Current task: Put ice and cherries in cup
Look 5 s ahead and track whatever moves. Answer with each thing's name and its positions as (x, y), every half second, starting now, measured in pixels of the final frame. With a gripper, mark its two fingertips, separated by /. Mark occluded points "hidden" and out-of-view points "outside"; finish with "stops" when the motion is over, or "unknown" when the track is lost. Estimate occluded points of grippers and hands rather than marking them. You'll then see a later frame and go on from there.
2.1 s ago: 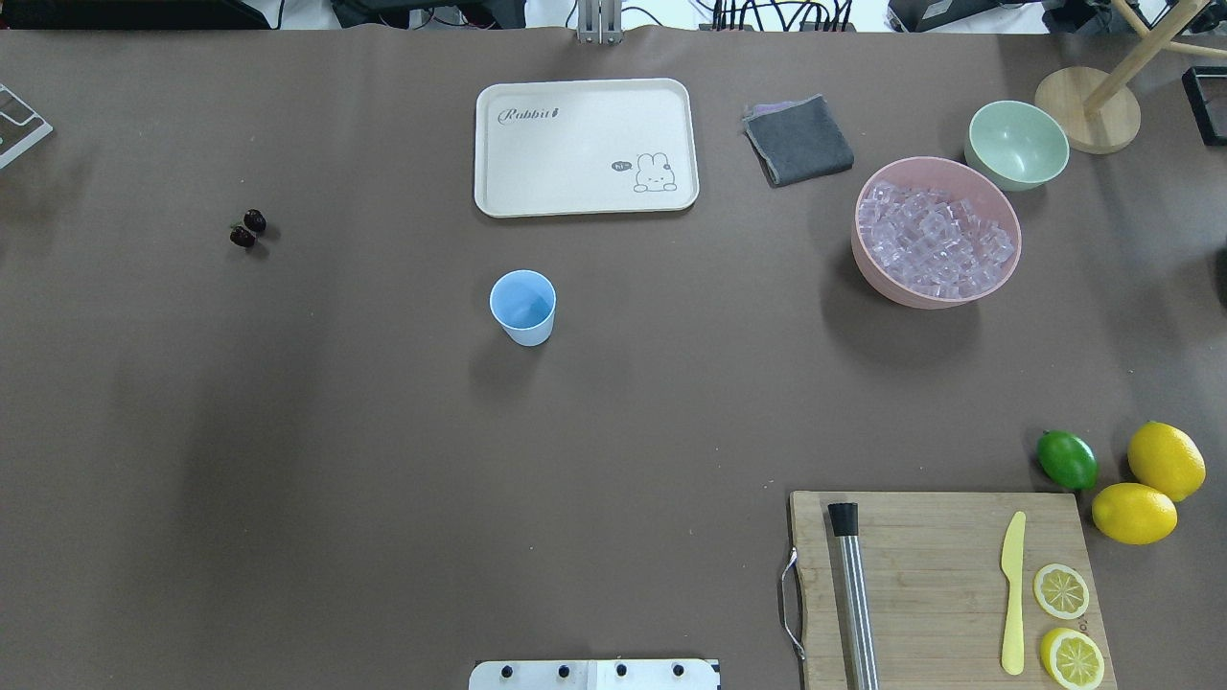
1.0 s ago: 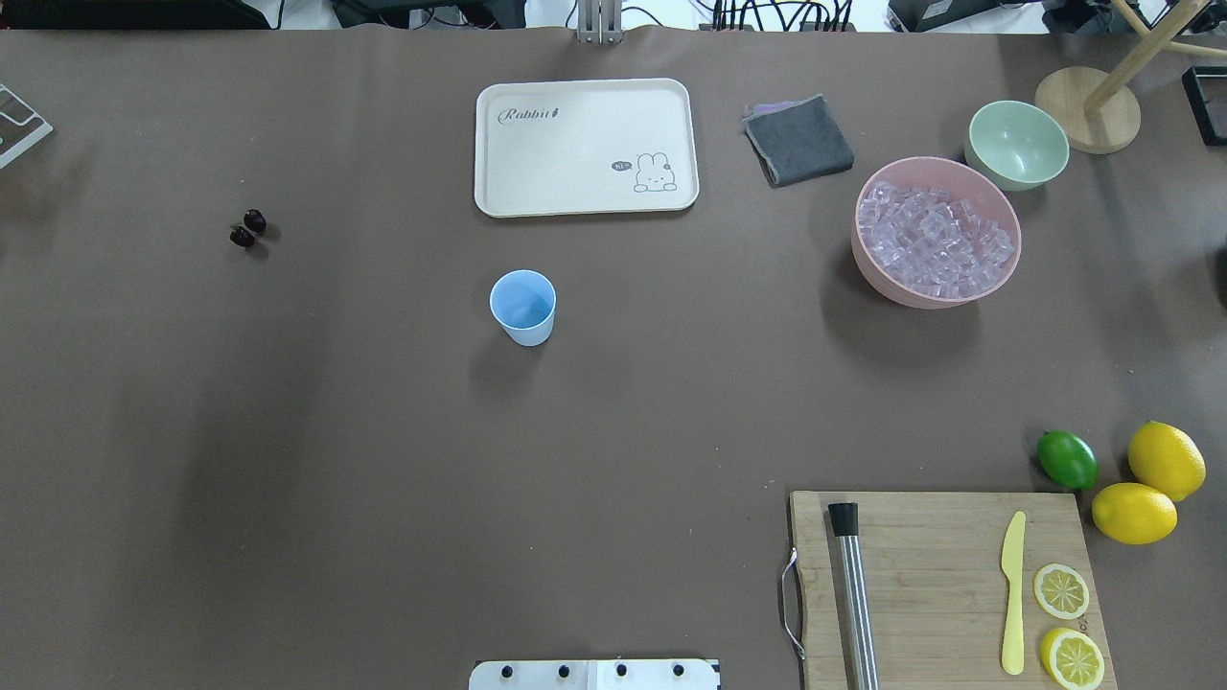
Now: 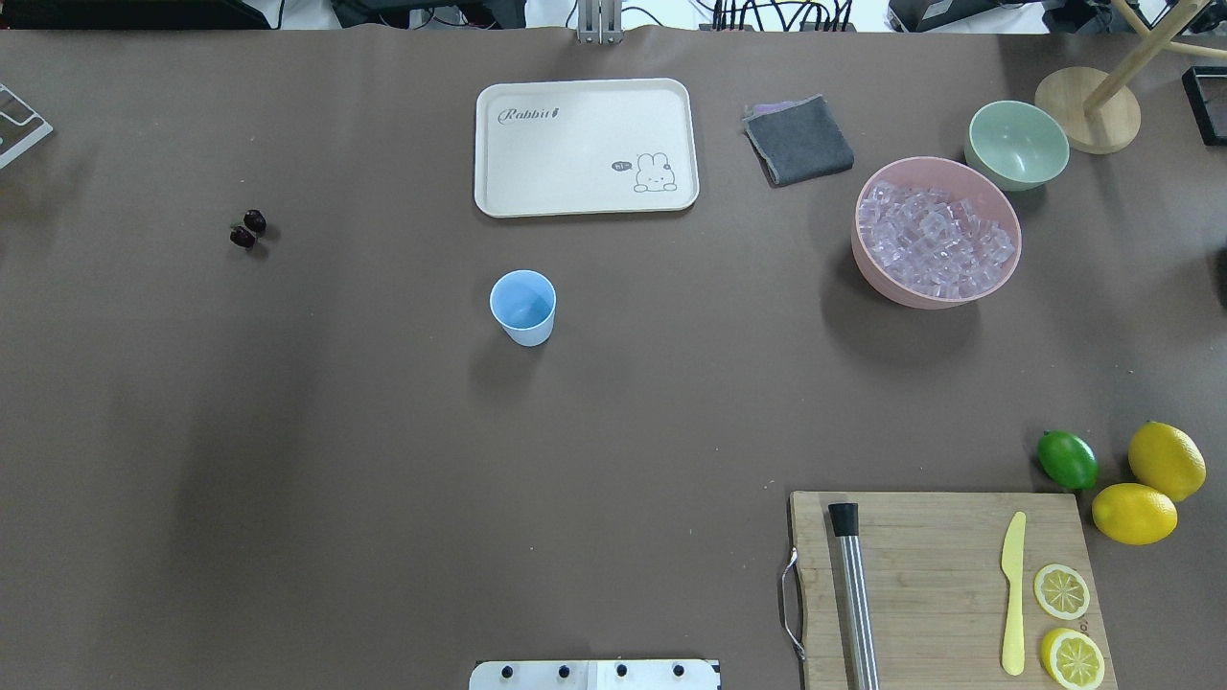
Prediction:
robot's right gripper: outside (1010, 187)/(1073, 161) (907, 222)/(964, 196) (896, 242)/(951, 215) (890, 247)/(942, 222) (884, 254)/(936, 228) (881, 258)/(930, 233) (886, 259)/(922, 241) (891, 258)/(918, 244) (898, 255)/(912, 248) (905, 225)/(920, 218)

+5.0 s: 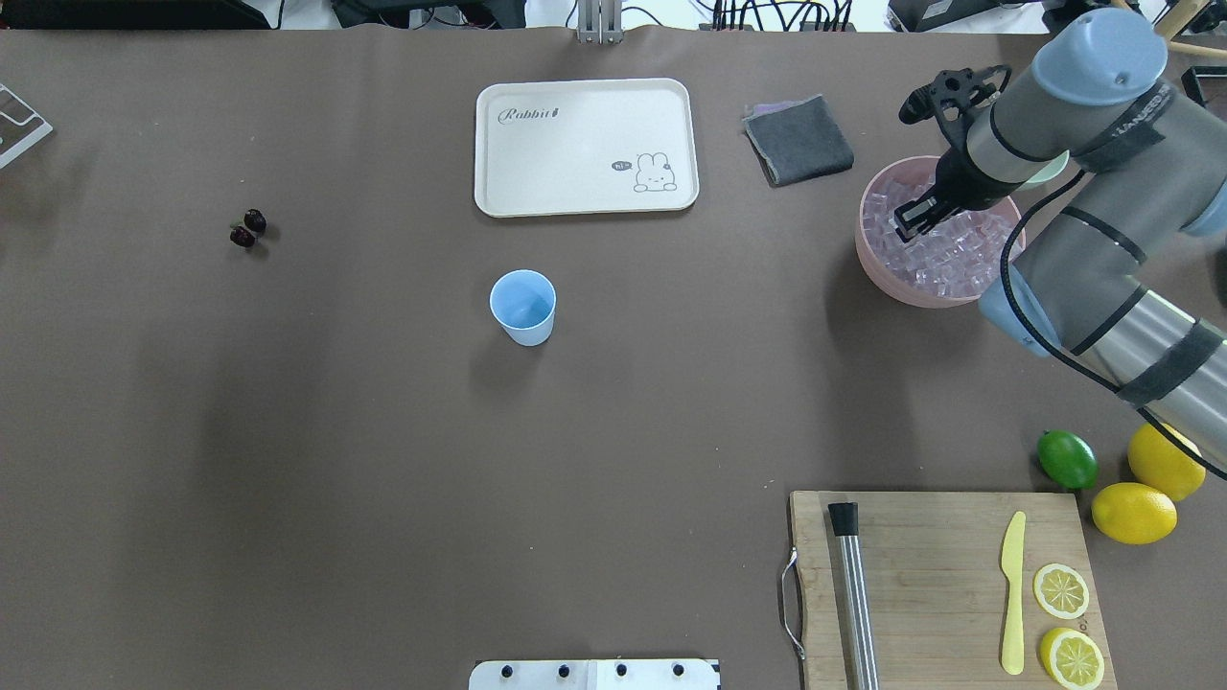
clear ice cube: (932, 226) (841, 194) (594, 232) (560, 264) (527, 296) (520, 316) stops
robot's right gripper: (905, 227)/(919, 220) (806, 189)/(822, 184) (583, 229)/(602, 225) (523, 268)/(542, 264) (516, 287)/(536, 282) (498, 271)/(570, 254) (722, 203)/(786, 178) (869, 215)/(924, 179) (902, 210)/(955, 169) (917, 216)/(968, 170) (924, 230)/(975, 183)

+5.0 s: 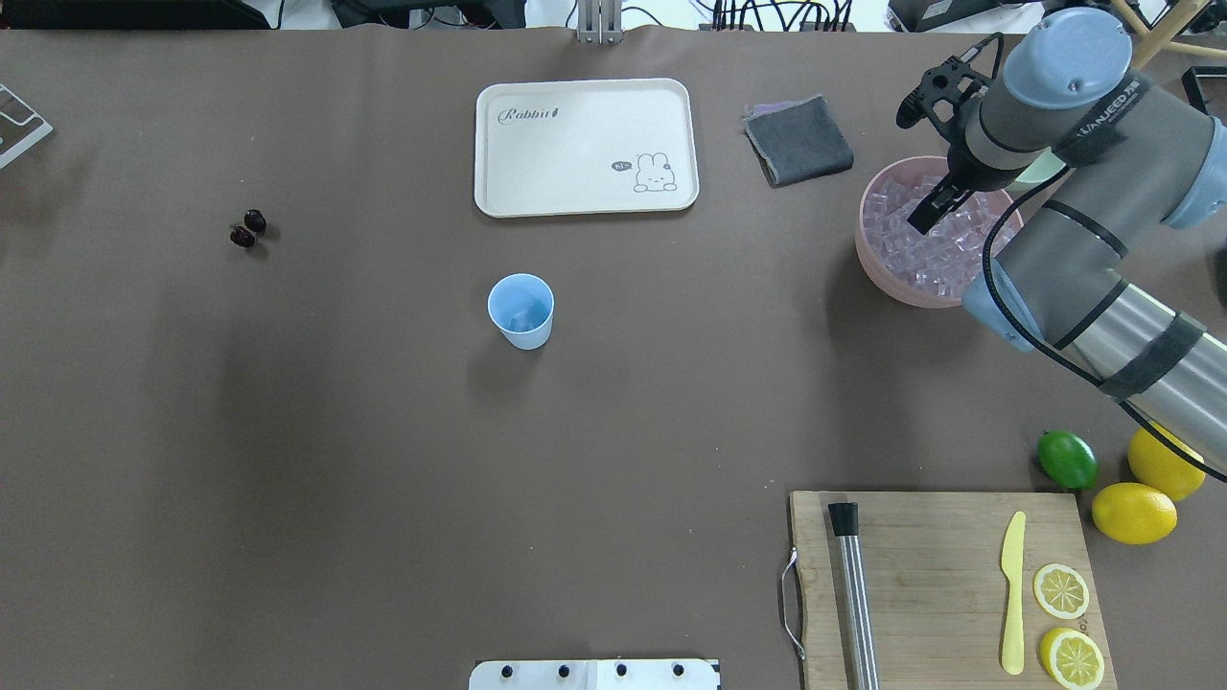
clear ice cube: (943, 238) (943, 238) (943, 238) (943, 238) (946, 232) (939, 217) (872, 198) (640, 251) (520, 298) (519, 307) (527, 312)
robot's right gripper: (924, 229)/(975, 182) (920, 247)/(969, 200) (918, 248)/(966, 202) (921, 241)/(956, 207) (929, 233)/(945, 218) (931, 219)/(947, 204) (859, 190)/(879, 177) (622, 251)/(645, 242) (510, 286)/(533, 279) (498, 285)/(533, 274) (617, 203)/(675, 190)

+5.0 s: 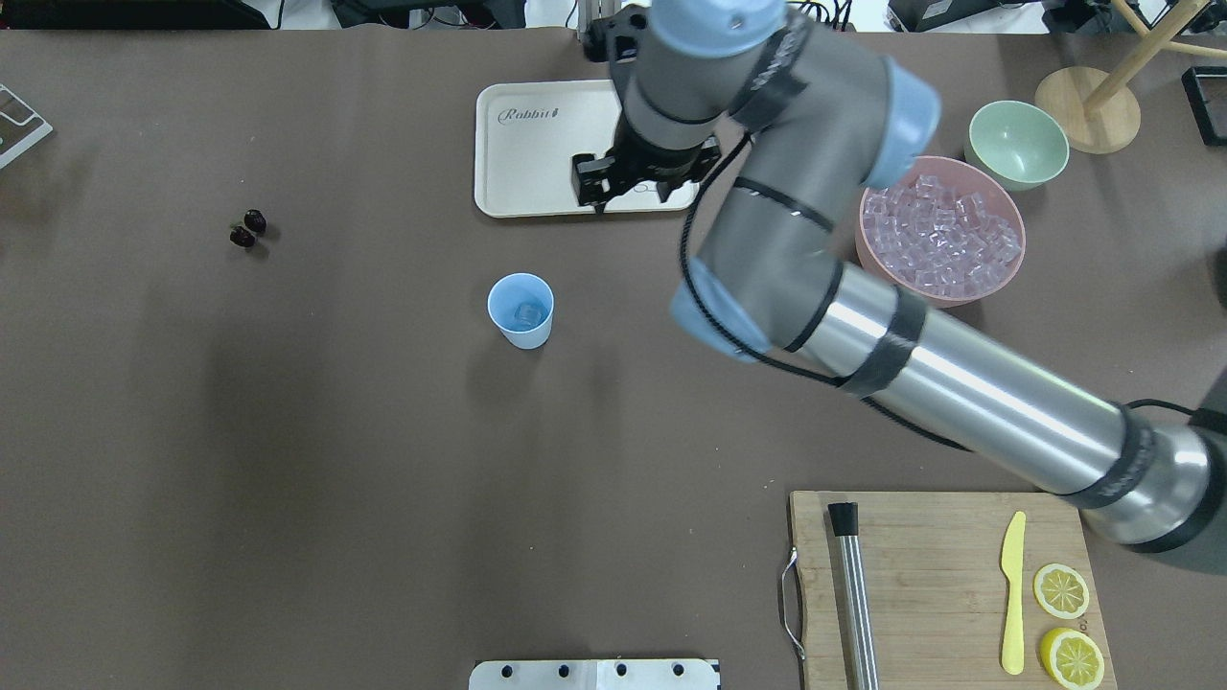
robot's right gripper: (606, 206)/(664, 193) (877, 206)/(927, 179) (907, 229)/(953, 198) (900, 227)/(942, 197) (906, 225)/(947, 195) (915, 216)/(954, 188) (926, 217)/(965, 189) (928, 227)/(967, 198) (933, 227)/(959, 208) (934, 225)/(953, 211) (933, 217)/(952, 203)

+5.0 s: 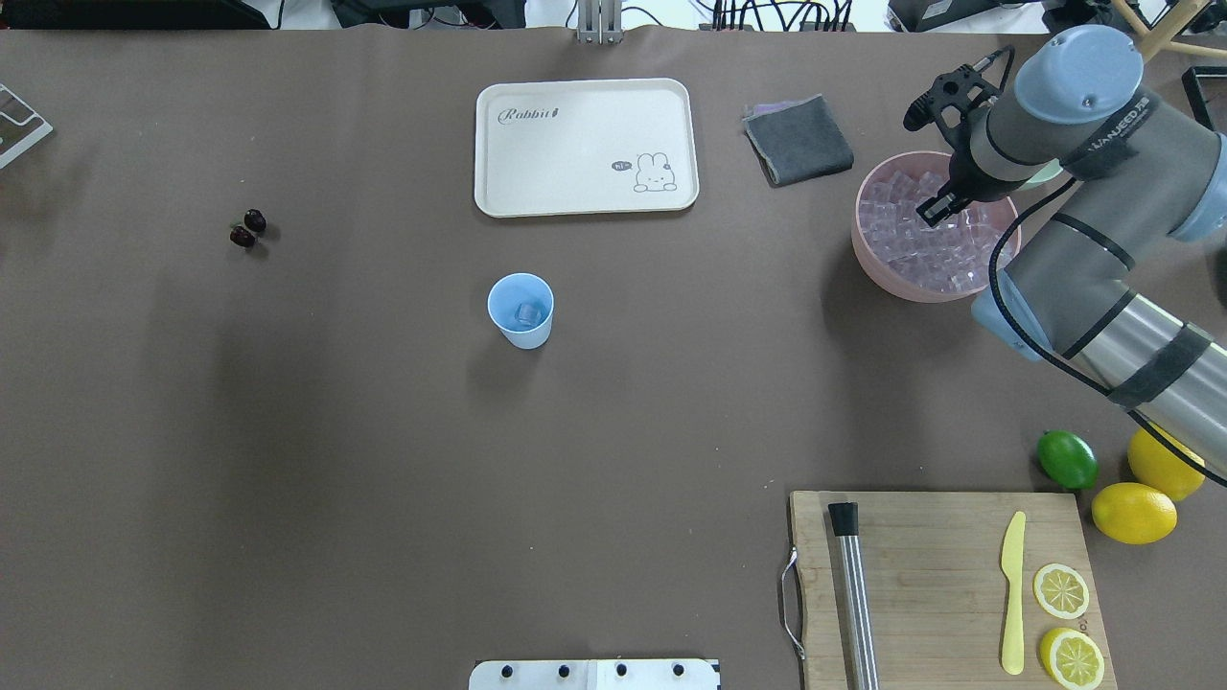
clear ice cube: (953, 220) (913, 208) (695, 239) (550, 283) (523, 281) (516, 289) (518, 307) stops
robot's left gripper: outside outside outside outside/(15, 145) outside/(26, 149) outside/(30, 151) outside/(43, 152) (96, 141)/(156, 156) (180, 162)/(240, 181) (214, 177)/(272, 198) (225, 194)/(281, 216)
robot's right gripper: (933, 217)/(952, 203) (895, 187)/(917, 172) (644, 243)/(672, 234) (510, 280)/(538, 273) (498, 271)/(524, 265) (508, 275)/(534, 267) (491, 274)/(553, 257) (634, 225)/(700, 199) (873, 213)/(930, 180) (1021, 197)/(1075, 164) (1132, 220)/(1182, 180)

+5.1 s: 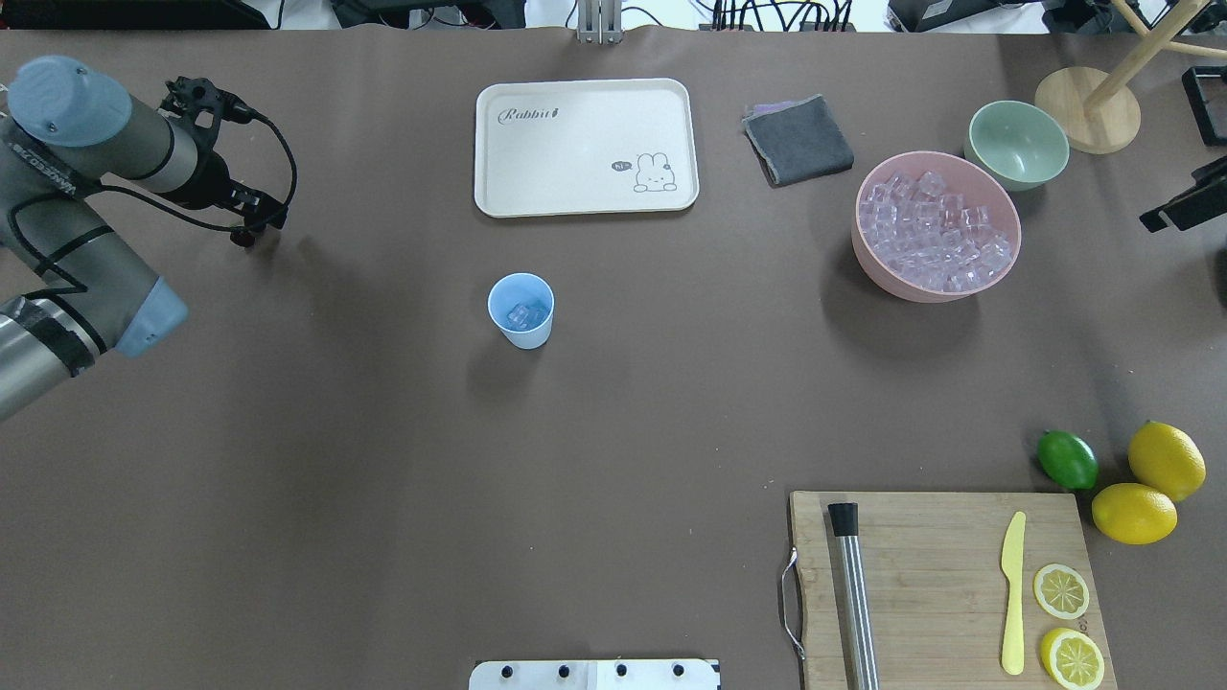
pair of dark cherries: (247, 228) (255, 228) (276, 226) (359, 189) (454, 188) (525, 236) (521, 264) (518, 292) (518, 308) stops
robot's left gripper: (228, 200)/(282, 221) (247, 218)/(289, 234) (269, 210)/(285, 214) (335, 173)/(349, 173) (440, 163)/(457, 158) (505, 221)/(522, 217) (494, 249)/(511, 246) (502, 269)/(518, 266) (483, 287)/(542, 278) (402, 237)/(468, 227) (176, 182)/(240, 177)
robot's right gripper: (1147, 222)/(1196, 181) (1157, 220)/(1206, 178) (1157, 219)/(1206, 177) (1157, 218)/(1206, 177) (1155, 217)/(1206, 176) (1163, 222)/(1213, 182) stops

